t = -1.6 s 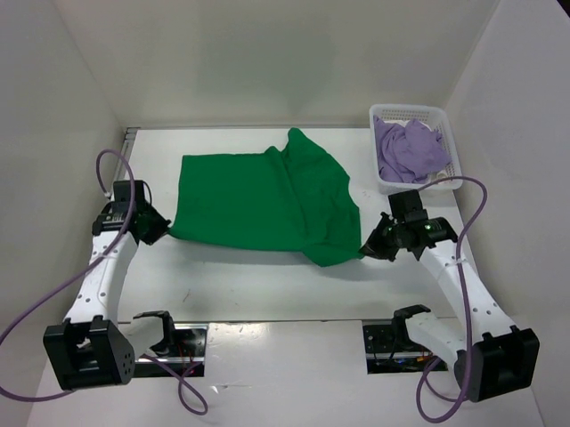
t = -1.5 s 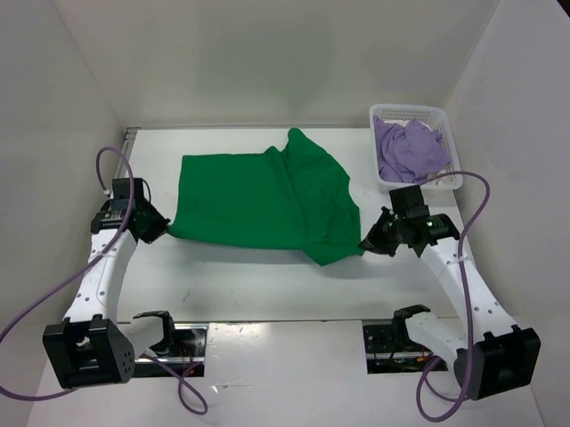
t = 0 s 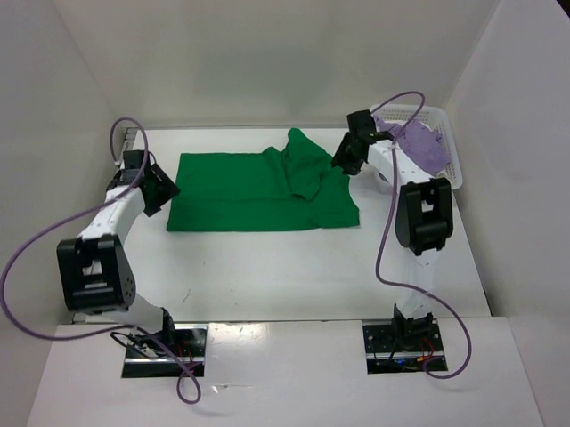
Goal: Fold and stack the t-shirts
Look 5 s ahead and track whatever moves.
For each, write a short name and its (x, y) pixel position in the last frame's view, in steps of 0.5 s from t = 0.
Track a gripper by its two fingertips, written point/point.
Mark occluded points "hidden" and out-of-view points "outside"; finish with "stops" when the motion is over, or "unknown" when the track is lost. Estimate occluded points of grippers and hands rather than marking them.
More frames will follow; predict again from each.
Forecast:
green t-shirt: (265, 189) (265, 189) (265, 189) (265, 189) (266, 192) (267, 206) (269, 212) stops
robot's left gripper: (160, 208)/(176, 194) (169, 235)/(176, 226) (172, 231)/(177, 224) (175, 228)/(175, 228) (169, 230)/(169, 230) (162, 250)/(174, 234) (165, 216)/(168, 213) (168, 189)/(181, 176) (176, 178)/(190, 168) (183, 175)/(192, 169) (184, 173)/(184, 173)
robot's right gripper: (334, 167)/(343, 172) (347, 210)/(351, 213) (348, 211)/(357, 219) (352, 221)/(359, 228) (356, 223)/(356, 223) (362, 241)/(364, 244) (351, 203)/(351, 203) (320, 157)/(326, 160) (308, 141)/(317, 145) (299, 148)/(306, 151) (302, 145)/(302, 145)

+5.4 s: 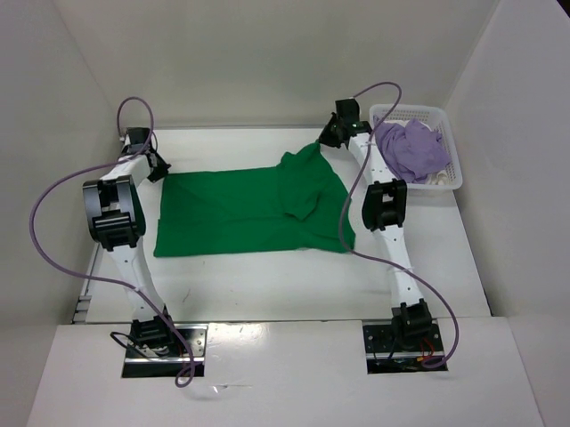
robot's left gripper: (165, 174)/(165, 174) (158, 179)/(172, 168) (192, 179)/(204, 171) (229, 219)/(236, 213) (231, 226)/(237, 221) (228, 231)/(234, 226) (213, 256)/(227, 246) (211, 228)/(223, 220) (211, 233)/(222, 227) stops
robot's right gripper: (319, 141)/(319, 141) (325, 140)/(333, 146) (332, 151)/(332, 151) (348, 232)/(354, 237) (342, 244)/(352, 251) (348, 241)/(348, 241) (355, 255)/(357, 257) (340, 230)/(340, 230) (305, 225)/(311, 228) stops

